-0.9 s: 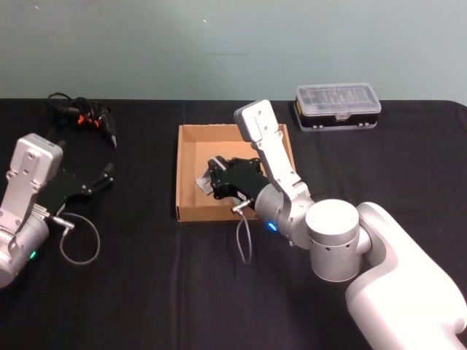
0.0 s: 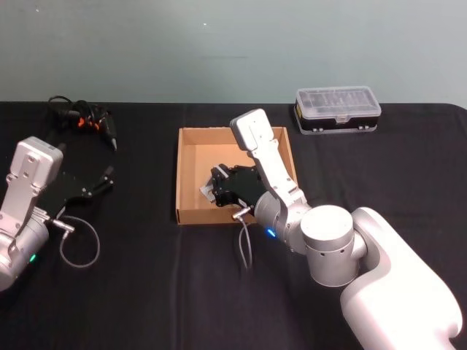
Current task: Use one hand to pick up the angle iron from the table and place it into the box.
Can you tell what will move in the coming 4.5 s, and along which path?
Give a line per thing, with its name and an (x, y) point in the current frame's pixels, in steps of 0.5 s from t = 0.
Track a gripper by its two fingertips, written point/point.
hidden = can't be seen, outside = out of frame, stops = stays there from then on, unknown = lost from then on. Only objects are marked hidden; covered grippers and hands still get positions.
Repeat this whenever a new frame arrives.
robot's right gripper: (216, 170)/(220, 167) (215, 172)/(219, 169) (204, 179)/(223, 167) (195, 184)/(229, 162) (203, 175)/(239, 151) (251, 161)/(291, 140) (301, 170)/(342, 154) (313, 177)/(354, 163) stops

